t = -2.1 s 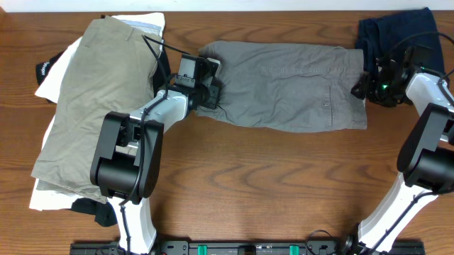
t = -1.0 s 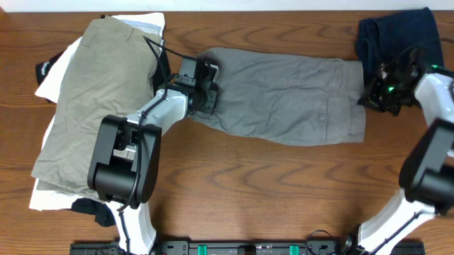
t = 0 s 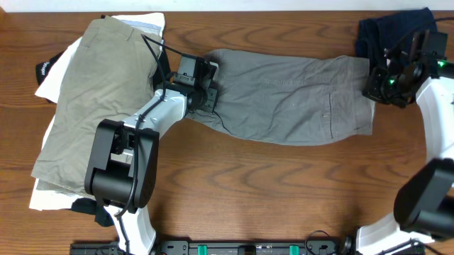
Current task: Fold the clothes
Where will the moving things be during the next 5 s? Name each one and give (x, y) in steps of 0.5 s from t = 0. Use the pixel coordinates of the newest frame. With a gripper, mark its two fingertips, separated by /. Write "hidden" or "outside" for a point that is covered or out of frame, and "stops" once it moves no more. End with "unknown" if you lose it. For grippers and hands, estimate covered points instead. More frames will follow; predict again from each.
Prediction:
grey shorts: (282, 98) (282, 101) (282, 101) (282, 101) (282, 101) (281, 101) (280, 101) (274, 101) (280, 98) (272, 90) (252, 84)
robot's left gripper: (208, 96)/(210, 96) (208, 96)/(210, 96) (207, 96)/(210, 96) (207, 96)/(210, 96) (207, 96)/(210, 96) (207, 96)/(210, 96) (207, 96)/(210, 96) (207, 96)/(210, 97) (211, 98)/(212, 98) (213, 99)/(214, 99) (217, 100)/(218, 100)
robot's right gripper: (365, 92)/(365, 92) (360, 109)/(369, 114) (364, 107)/(384, 117) (352, 106)/(376, 113) (352, 109)/(378, 115) (350, 108)/(372, 114) (350, 105)/(354, 106) (347, 113)/(347, 113) (373, 98)/(373, 98) (318, 59)/(318, 59) (243, 56)/(243, 56)

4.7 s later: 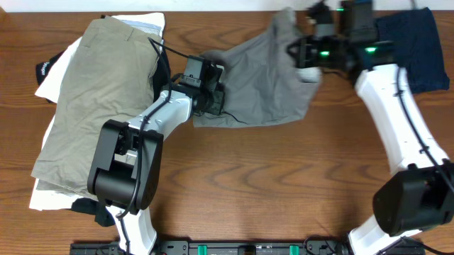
grey shorts: (260, 83) (247, 86) (243, 87) (239, 87) (236, 88) (234, 88) (234, 88) (235, 87) (242, 85) (249, 84) (249, 84)
robot's left gripper: (217, 100)/(217, 100) (213, 100)/(220, 101) (170, 79)/(202, 81) (152, 79)/(184, 75) (145, 79)/(177, 74) (145, 84)/(177, 79) (145, 84)/(177, 79) (145, 84)/(177, 79) (145, 84)/(177, 79) (145, 83)/(177, 78) (151, 89)/(182, 83)
robot's right gripper: (283, 49)/(283, 49) (240, 60)/(240, 60) (240, 59)/(240, 59) (212, 79)/(216, 78) (218, 80)/(241, 74) (243, 97)/(273, 95) (252, 116)/(273, 115) (261, 112)/(279, 113) (282, 95)/(303, 96) (312, 79)/(339, 81) (248, 63)/(280, 51)

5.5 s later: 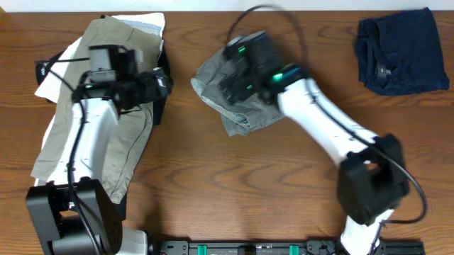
grey shorts: (249, 84) (249, 84) (250, 83) (272, 79) (293, 77) (300, 73) (351, 52) (421, 30) (434, 20) (429, 16) (437, 17)
robot's left gripper: (143, 93)/(170, 81) (133, 94)/(160, 80) (134, 95)/(160, 81) (134, 95)/(160, 81) (134, 95)/(160, 81) (134, 95)/(160, 81) (134, 95)/(160, 81) (134, 95)/(160, 81) (134, 94)/(160, 81) (133, 90)/(159, 78) (133, 90)/(159, 77)
robot's right gripper: (219, 91)/(245, 72) (211, 119)/(231, 98) (217, 115)/(232, 100) (255, 96)/(259, 94) (269, 96)/(270, 96) (282, 66)/(283, 66) (341, 19)/(342, 19) outside outside outside outside

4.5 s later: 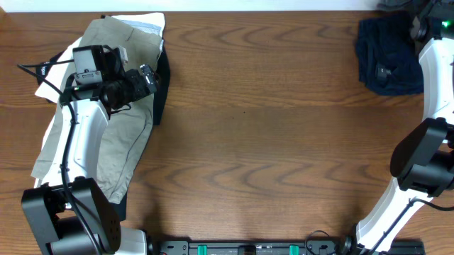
grey shorts: (429, 16) (437, 17) (443, 17) (437, 18) (417, 34) (404, 45) stops
robot's right gripper: outside outside outside outside (396, 29)/(416, 27) (334, 45)/(360, 40) (384, 3)/(423, 4) (389, 43)/(421, 48) (389, 44)/(419, 50) (411, 25)/(447, 31) outside

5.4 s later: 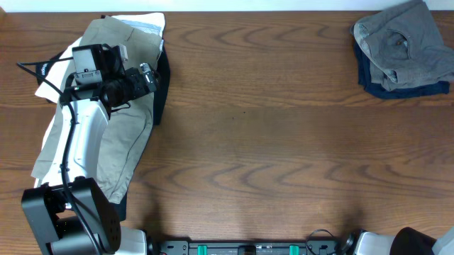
robot's left gripper: (132, 88)/(159, 75) (132, 88)/(159, 75) (132, 88)/(159, 75) (132, 88)/(159, 76) (132, 88)/(159, 76) (132, 88)/(159, 76) (132, 88)/(159, 76) (132, 88)/(159, 76) (127, 84)/(156, 73) (128, 94)/(166, 99) (137, 131)/(173, 137)
robot's right gripper: outside (445, 10)/outside (370, 89)/(420, 91) (349, 120)/(392, 118) (326, 137)/(366, 127) (327, 146)/(366, 139) (332, 143)/(372, 139) stops

